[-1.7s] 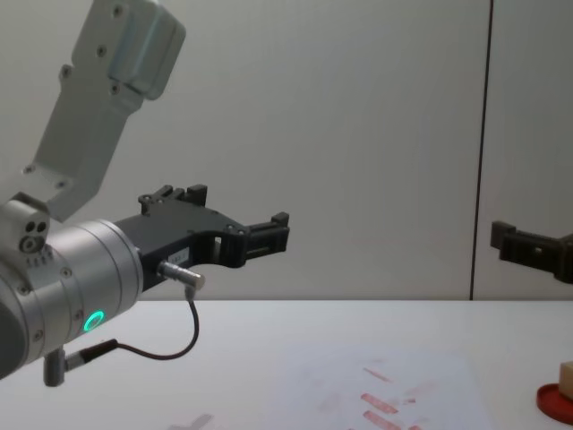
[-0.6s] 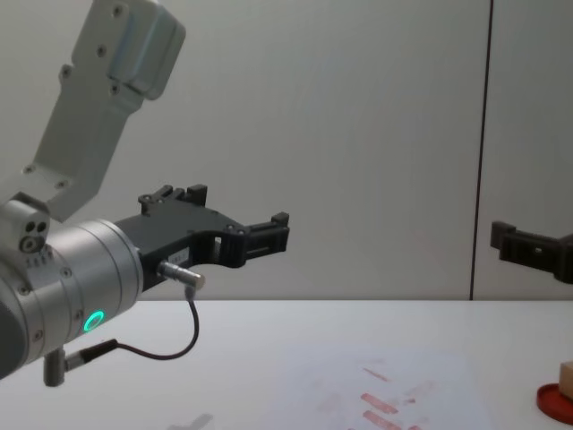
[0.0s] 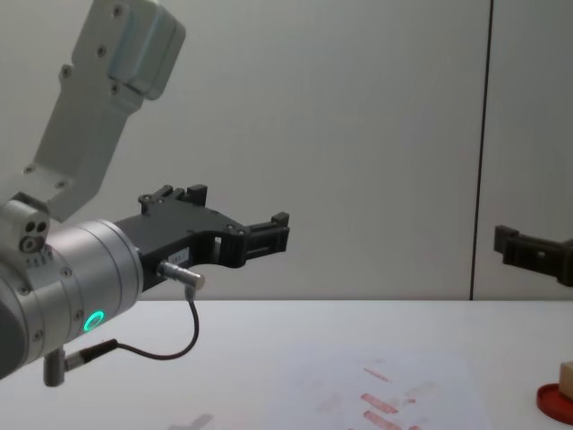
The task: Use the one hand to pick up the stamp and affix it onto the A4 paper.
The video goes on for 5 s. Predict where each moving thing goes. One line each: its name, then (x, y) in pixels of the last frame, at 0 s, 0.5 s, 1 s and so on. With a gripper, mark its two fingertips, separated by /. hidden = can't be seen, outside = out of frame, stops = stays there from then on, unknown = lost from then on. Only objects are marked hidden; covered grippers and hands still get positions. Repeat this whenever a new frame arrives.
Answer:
robot's right gripper: (499, 228)/outside (523, 268)/outside (555, 285)/outside (568, 295)/outside (571, 311)/outside (558, 333)/outside (548, 353)/outside (543, 364)/outside (538, 369)/outside (541, 373)/outside (558, 372)/outside

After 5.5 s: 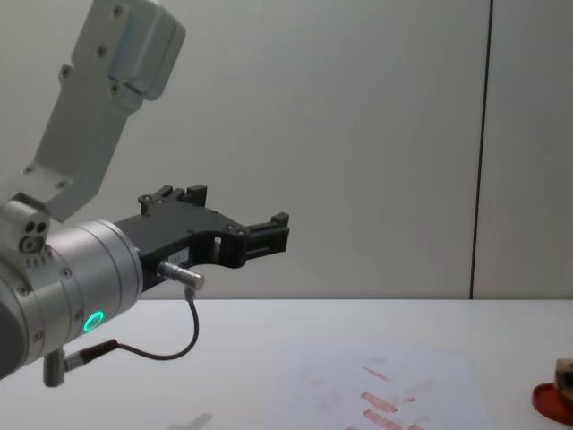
wooden stamp: (568, 381) (560, 333) (532, 320) (492, 322) (466, 325) (447, 328) (449, 336) (452, 346) (453, 351) (454, 356) (454, 364)
robot's right gripper: (563, 370)/outside (553, 321)/(570, 321) (521, 301)/(538, 302) (479, 305)/(495, 306) (452, 309)/(467, 309) (435, 314)/(450, 314) (434, 320)/(449, 321) (440, 332)/(455, 332) (441, 338)/(456, 338) (442, 344)/(457, 343) (442, 353)/(458, 352)

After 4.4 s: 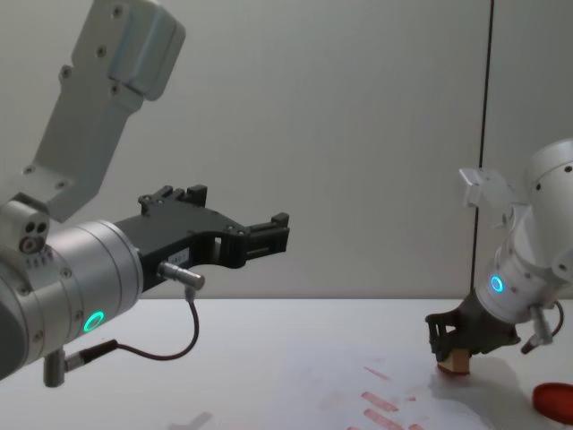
wooden stamp: (454, 355) (454, 363) (455, 370) (449, 354) (440, 322) (431, 289) (455, 286) (501, 302) (547, 318) (567, 332) (571, 343)
white A4 paper with red marks: (380, 392) (380, 395) (380, 398) (377, 398) (372, 396) (367, 393) stops
robot's right gripper: (442, 343)/(457, 343) (442, 350)/(458, 350) (442, 363)/(458, 362) (442, 375)/(457, 374) (437, 368)/(452, 368) (418, 301)/(433, 301) (417, 245)/(432, 246) (465, 265)/(481, 265) (531, 307)/(548, 306) (569, 330)/outside outside

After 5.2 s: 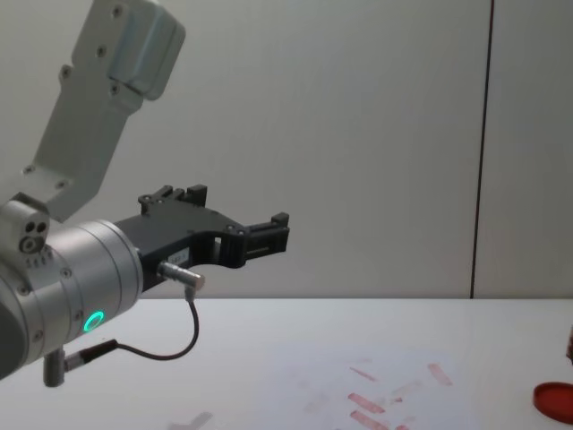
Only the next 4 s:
wooden stamp: (571, 348) (570, 354) (567, 363) (565, 375) (564, 380) stops
robot's right gripper: outside (570, 353)/outside (561, 361)/outside (559, 373)/outside (559, 377)/outside (541, 381)/outside (528, 376)/outside (527, 333)/outside (531, 276)/outside

